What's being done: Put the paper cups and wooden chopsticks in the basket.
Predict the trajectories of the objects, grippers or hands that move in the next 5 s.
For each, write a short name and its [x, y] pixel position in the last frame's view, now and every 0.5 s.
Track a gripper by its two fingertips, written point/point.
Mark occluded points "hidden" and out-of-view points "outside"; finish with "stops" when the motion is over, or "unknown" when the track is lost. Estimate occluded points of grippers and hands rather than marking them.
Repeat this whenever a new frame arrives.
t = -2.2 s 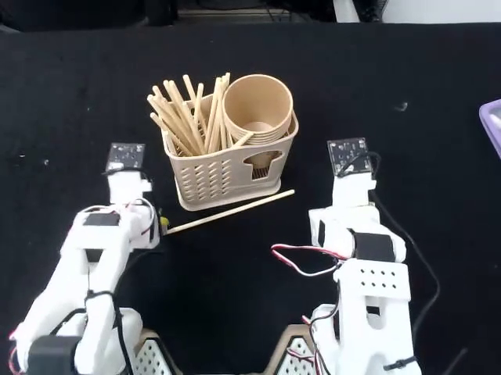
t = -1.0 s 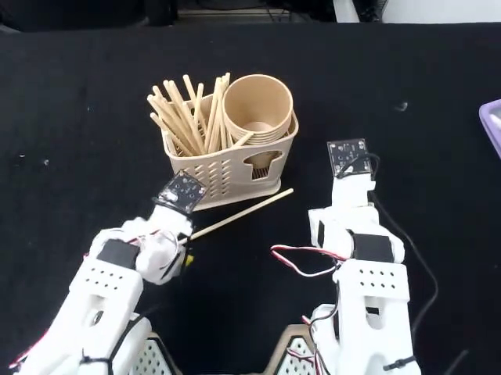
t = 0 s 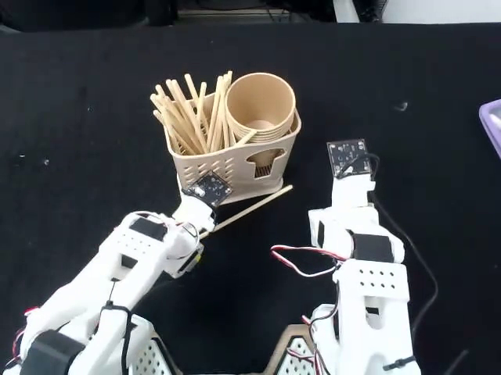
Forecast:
wooden chopstick: [231, 220] [226, 231] [237, 266] [242, 276] [242, 272] [243, 265] [235, 250] [215, 197] [197, 92] [183, 74] [169, 81]
left gripper: [190, 240]/[197, 248] [179, 254]/[186, 261] [178, 282]/[185, 296] [196, 278]/[206, 295] [214, 268]/[223, 282] [229, 264]/[233, 272] [222, 251]/[226, 258] [197, 204]/[204, 210] [192, 109]/[206, 110] [178, 83]/[194, 82] [161, 78]/[177, 75]
right gripper: [335, 213]/[344, 213] [335, 213]/[344, 213] [335, 213]/[344, 213] [349, 213]/[359, 213] [367, 214]/[376, 215] [381, 215]/[390, 217] [384, 216]/[393, 218] [380, 214]/[390, 216] [380, 213]/[389, 216] [377, 213]/[386, 215] [373, 213]/[383, 215]

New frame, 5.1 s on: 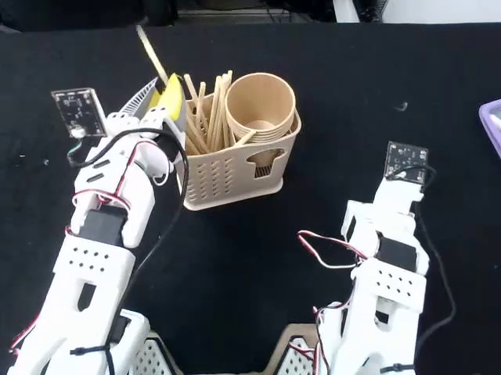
wooden chopstick: [167, 82] [178, 128] [180, 138] stops
left gripper: [158, 77]/[174, 73] [124, 90]/[144, 88] [114, 146]/[132, 146] [110, 214]/[124, 214] [109, 258]/[121, 258] [111, 264]/[121, 262] [106, 265]/[116, 263] [113, 264]/[122, 264] stops
right gripper: [373, 213]/[382, 215] [371, 215]/[380, 216] [355, 229]/[364, 229] [335, 246]/[344, 245] [323, 257]/[332, 256] [322, 259]/[331, 258] [323, 259]/[332, 258] [329, 260]/[338, 259] stops

